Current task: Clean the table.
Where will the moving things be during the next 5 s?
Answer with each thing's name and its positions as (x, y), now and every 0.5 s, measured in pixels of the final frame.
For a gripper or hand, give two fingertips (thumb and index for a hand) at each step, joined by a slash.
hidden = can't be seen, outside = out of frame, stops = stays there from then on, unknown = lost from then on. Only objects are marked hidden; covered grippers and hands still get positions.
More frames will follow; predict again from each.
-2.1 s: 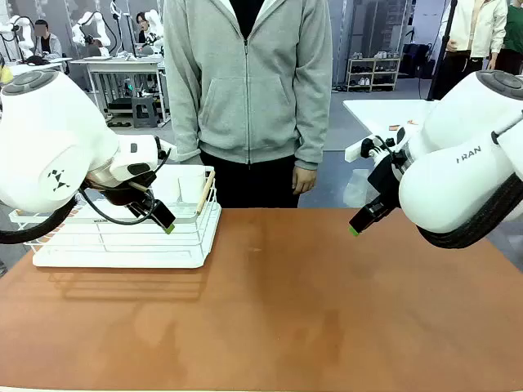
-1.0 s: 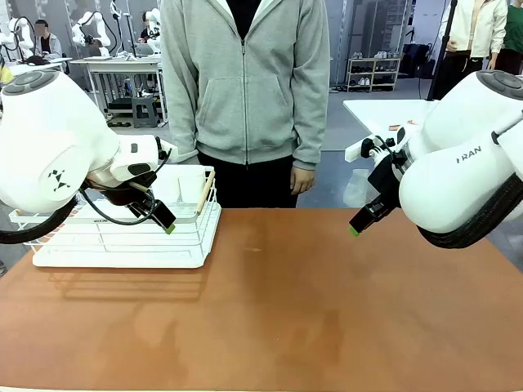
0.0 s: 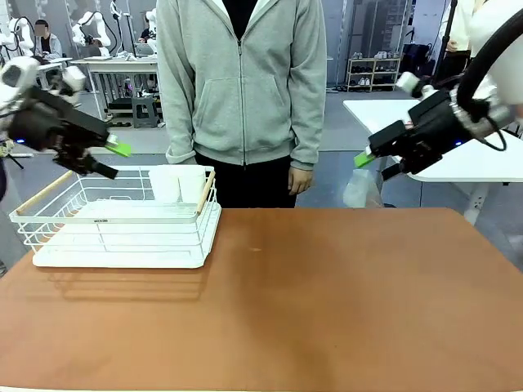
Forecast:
hand on the left: (194, 180)/(190, 190) (191, 181)/(187, 191) outside outside outside outside outside outside (257, 199)/(251, 206) (305, 188)/(298, 194) (309, 185)/(303, 192)
hand on the right: (289, 189)/(291, 195) (287, 188)/(288, 194) (285, 187)/(287, 194) (284, 187)/(285, 194) (280, 185)/(282, 192) (276, 185)/(278, 192) (277, 181)/(279, 188) (294, 167)/(297, 173) (337, 156)/(341, 161) (387, 127)/(396, 129) (390, 125)/(402, 126)
robot's left gripper: (127, 151)/(115, 170) (39, 140)/(43, 176) outside outside outside stops
robot's right gripper: (382, 178)/(357, 165) (440, 182)/(430, 146) (492, 196)/(486, 156) (521, 208)/(521, 167) outside stops

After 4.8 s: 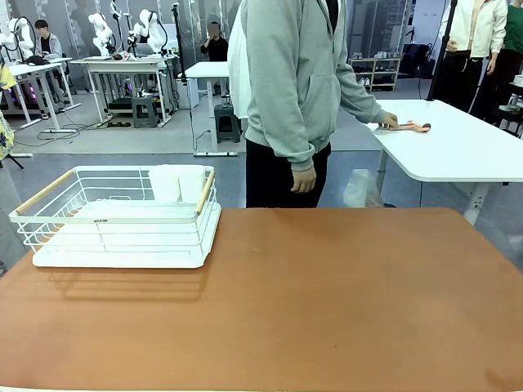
pink lint roller: (410, 127) (412, 125) (381, 123) (330, 123) (288, 128) (280, 136) (340, 141) (393, 143) (395, 142) (391, 142) (380, 140)
hand on the left: (313, 185)/(306, 192) (304, 185)/(297, 191) (320, 162)/(313, 171) (312, 132)/(310, 143) (279, 124)/(281, 134) (251, 138)/(256, 151) outside outside outside outside outside
hand on the right: (387, 126)/(396, 127) (396, 123)/(411, 124) (376, 116)/(388, 121) (332, 114)/(339, 121) (288, 121)/(289, 130) (279, 130)/(277, 142) (340, 134)/(335, 148) (391, 135)/(384, 151) (396, 134)/(386, 150) (393, 133)/(383, 148) (383, 131)/(373, 147)

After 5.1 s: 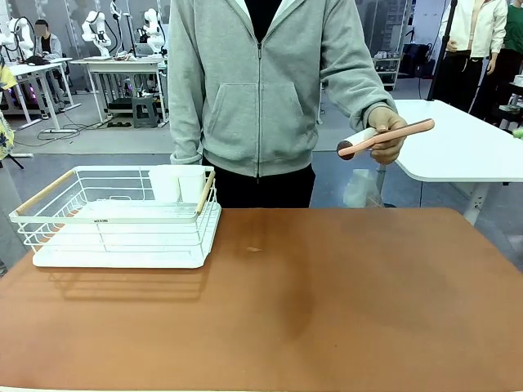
pink lint roller: (378, 140) (383, 140) (386, 142) (388, 146) (388, 152) (391, 155) stops
hand on the right: (381, 131)/(372, 146) (385, 131)/(376, 147) (388, 133)/(379, 149) (389, 137)/(382, 153) (389, 142)/(383, 159) (392, 144)/(386, 161) (392, 144)/(389, 163) (391, 143)/(391, 165) (353, 168)/(357, 181) (294, 196)/(297, 199) (262, 197)/(260, 205)
robot's right gripper: outside/(513, 134) (486, 157)/(470, 109) (448, 156)/(429, 111) (422, 167)/(404, 124) (415, 170)/(398, 130) (410, 162)/(401, 142) (408, 153)/(406, 149) stops

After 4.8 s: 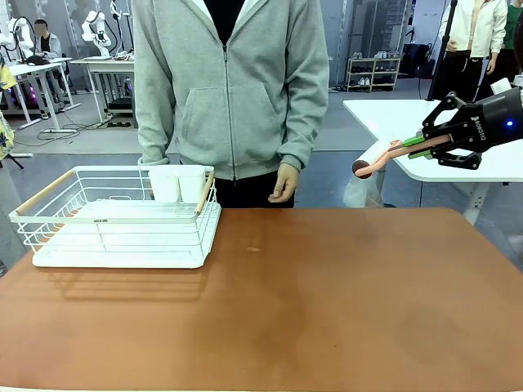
pink lint roller: (393, 155) (393, 155) (393, 155) (393, 155) (393, 155) (393, 155) (393, 155) (386, 153) (336, 167) (276, 184) (264, 188)
white wire dish rack: (121, 218) (121, 218) (121, 218) (155, 202) (216, 162) (255, 142) (278, 143) (278, 138) (284, 133) (295, 128) (299, 127)
hand on the left: outside outside (86, 188)/(74, 214) (110, 172)/(99, 198) (156, 146)/(144, 168) (192, 131)/(180, 148) (214, 129)/(202, 146) (215, 128)/(205, 149) (219, 127)/(211, 148) (229, 125)/(221, 146) (236, 126)/(226, 145)
hand on the right: (274, 196)/(270, 201) (244, 198)/(247, 212) (215, 200)/(225, 224) (248, 181)/(254, 211) (292, 155)/(302, 177) (321, 148)/(335, 165) (337, 152)/(350, 168) (326, 141)/(338, 157) outside outside outside
robot's right gripper: (410, 155)/(406, 146) (410, 155)/(406, 146) (410, 155)/(406, 146) (410, 155)/(406, 146) (410, 155)/(406, 146) (410, 155)/(406, 146) (410, 155)/(406, 146) (407, 154)/(403, 145) (336, 155)/(331, 147) (278, 182)/(273, 176) (280, 182)/(274, 177)

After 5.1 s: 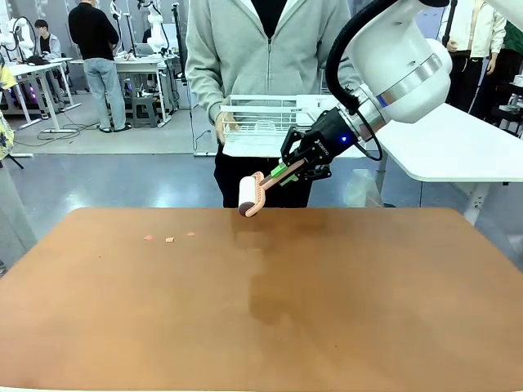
pink lint roller: (264, 188) (253, 202) (230, 213) (222, 222) (217, 225) (205, 227) (173, 229) (147, 232) (150, 210) (194, 171) (259, 173)
white wire dish rack: (299, 127) (292, 130) (284, 133) (279, 133) (278, 133) (276, 134) (272, 135) (268, 136) stops
pink paper scrap: (190, 234) (190, 234) (190, 234) (190, 234) (190, 234) hidden (167, 222) hidden hidden hidden hidden
hand on the left: (237, 127)/(226, 145) (234, 124)/(222, 143) (229, 125)/(218, 143) (226, 126)/(215, 143) (225, 127)/(213, 144) (224, 127)/(213, 145) (221, 127)/(210, 145) (217, 128)/(205, 145) stops
hand on the right: outside outside outside outside (336, 121)/(343, 138) (333, 124)/(342, 141) outside (328, 127)/(337, 144) outside (326, 129)/(335, 146) (325, 130)/(334, 146)
robot's right gripper: (279, 183)/(274, 177) (270, 196)/(264, 190) (241, 209)/(236, 204) (235, 218)/(230, 213) (230, 221)/(224, 216) (219, 224)/(214, 219) (188, 225)/(182, 220) (161, 229)/(155, 225) (163, 211)/(157, 205) (203, 165)/(196, 160) (267, 158)/(259, 154)

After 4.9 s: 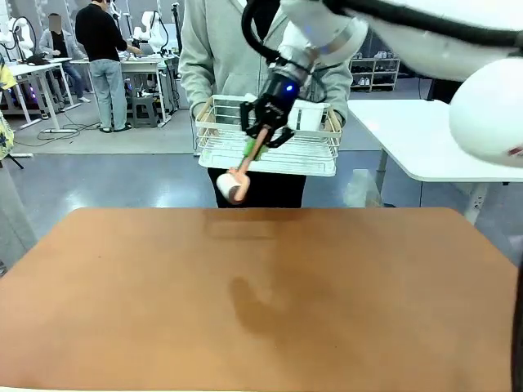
pink lint roller: (241, 171) (330, 182) (410, 194) (419, 200) stops
white wire dish rack: (268, 136) (268, 134) (267, 133) (274, 135) (279, 141) (264, 158) (245, 194) (253, 220) (253, 224) stops
orange paper scrap: hidden hidden (400, 207) (408, 213) stops
hand on the left: (217, 131)/(204, 146) (215, 129)/(203, 144) (213, 127)/(203, 143) (217, 129)/(209, 145) (221, 132)/(213, 149) (208, 146)/(199, 163) (177, 178)/(168, 196) (176, 205)/(165, 220) (182, 199)/(173, 214) (195, 195)/(189, 209) (221, 194)/(217, 204)
hand on the right: (325, 130)/(334, 146) (323, 131)/(334, 145) (322, 131)/(333, 145) (329, 134)/(341, 147) (336, 137)/(347, 152) (324, 150)/(337, 166) (317, 176)/(328, 194) (334, 197)/(344, 211) (329, 194)/(338, 208) (329, 193)/(335, 205) (331, 195)/(333, 203)
robot's right gripper: (251, 162)/(244, 158) (350, 154)/(341, 153) (426, 178)/(416, 178) (435, 186)/(426, 186) stops

